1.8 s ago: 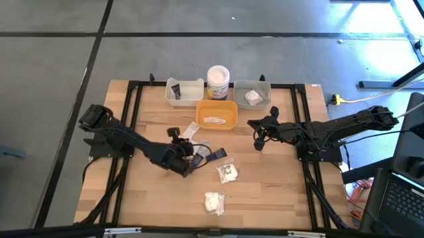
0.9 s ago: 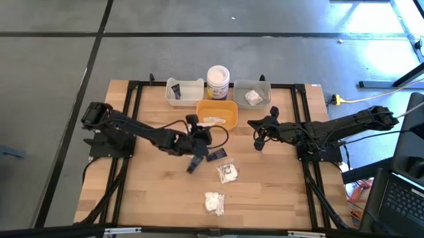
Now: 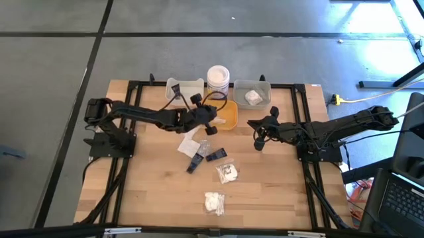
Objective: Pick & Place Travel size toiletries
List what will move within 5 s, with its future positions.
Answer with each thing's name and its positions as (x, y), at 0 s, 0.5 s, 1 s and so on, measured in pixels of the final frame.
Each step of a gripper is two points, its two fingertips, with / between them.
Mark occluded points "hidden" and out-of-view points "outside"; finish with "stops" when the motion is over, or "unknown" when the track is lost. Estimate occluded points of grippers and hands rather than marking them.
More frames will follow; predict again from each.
robot's left gripper: (216, 108)/(216, 108) (218, 108)/(218, 108) (218, 111)/(218, 111) (219, 116)/(219, 116) (220, 116)/(221, 119) (220, 112)/(223, 118) (220, 108)/(223, 115) (216, 111)/(219, 118) (212, 118)/(215, 125) (203, 128)/(205, 136) (190, 132)/(191, 141)

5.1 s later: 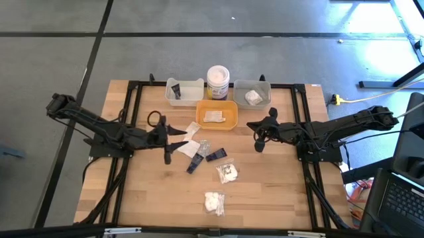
robot's left gripper: (187, 133)/(189, 141) (179, 138)/(180, 146) (174, 140)/(173, 148) (170, 137)/(169, 144) stops
robot's right gripper: (247, 124)/(247, 124) (244, 129)/(245, 128) (239, 134)/(239, 133) (235, 140)/(236, 138) (233, 153)/(235, 145) (233, 164)/(233, 156) (231, 162)/(233, 154) (231, 163)/(233, 156) (232, 162)/(233, 158) stops

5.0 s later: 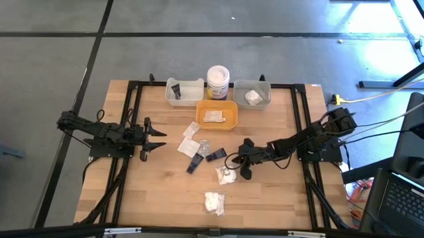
clear bag of cotton balls and swabs: (226, 174) (223, 167) (225, 147) (229, 127) (239, 114) (245, 116) (246, 120) stops
robot's left gripper: (167, 136)/(166, 143) (167, 132)/(167, 139) (164, 123)/(166, 130) stops
robot's right gripper: (232, 161)/(232, 161) (231, 157)/(231, 157) (234, 139)/(234, 139) (237, 123)/(237, 123) (243, 97)/(243, 97) (248, 97)/(248, 97) (252, 117)/(253, 115) (254, 132)/(256, 126) (254, 132)/(259, 122) (253, 128)/(258, 120) (253, 128)/(255, 125)

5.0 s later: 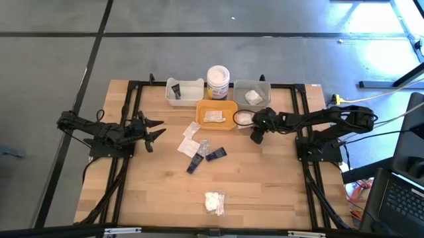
clear bag of cotton balls and swabs: (246, 120) (247, 120) (248, 120) (245, 106) (245, 96) (247, 94) (248, 95) (246, 96) stops
robot's right gripper: (253, 128)/(255, 125) (253, 128)/(254, 128) (256, 131)/(256, 131) (252, 118)/(252, 118) (251, 101)/(251, 101) (253, 101)/(253, 101) (255, 99)/(255, 99) (254, 101)/(256, 98) (252, 96)/(257, 90) (248, 104)/(248, 104) (245, 125)/(245, 125)

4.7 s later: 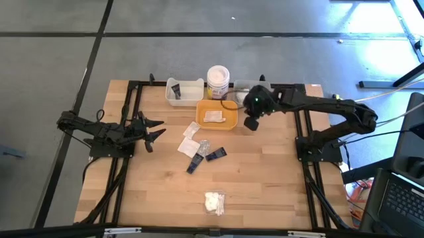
robot's left gripper: (164, 123)/(166, 129) (164, 122)/(166, 129) (164, 122)/(166, 129) (164, 123)/(166, 130) (166, 126)/(168, 133) (174, 131)/(175, 139) (183, 137)/(183, 144) (197, 138)/(196, 145) (200, 142)/(198, 149) stops
robot's right gripper: (245, 113)/(245, 112) (248, 135)/(248, 135) (253, 136)/(253, 136) (262, 130)/(262, 130) (263, 129)/(263, 128) stops

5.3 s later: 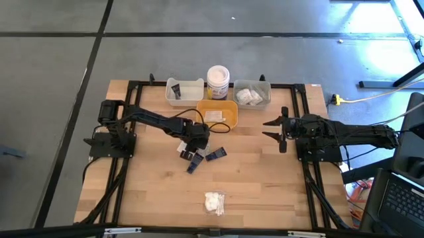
white square sachet: (188, 147) (188, 147) (189, 147) (189, 148) hidden hidden (216, 115) (216, 117) stops
robot's left gripper: (200, 144)/(198, 149) (199, 146)/(198, 148) (199, 148)/(199, 148) (200, 149)/(199, 149) (206, 141)/(206, 141) (221, 127)/(221, 127) (228, 108)/(228, 108) (226, 110)/(226, 110) (224, 114)/(224, 114) (225, 110)/(225, 115) (223, 112)/(223, 118)

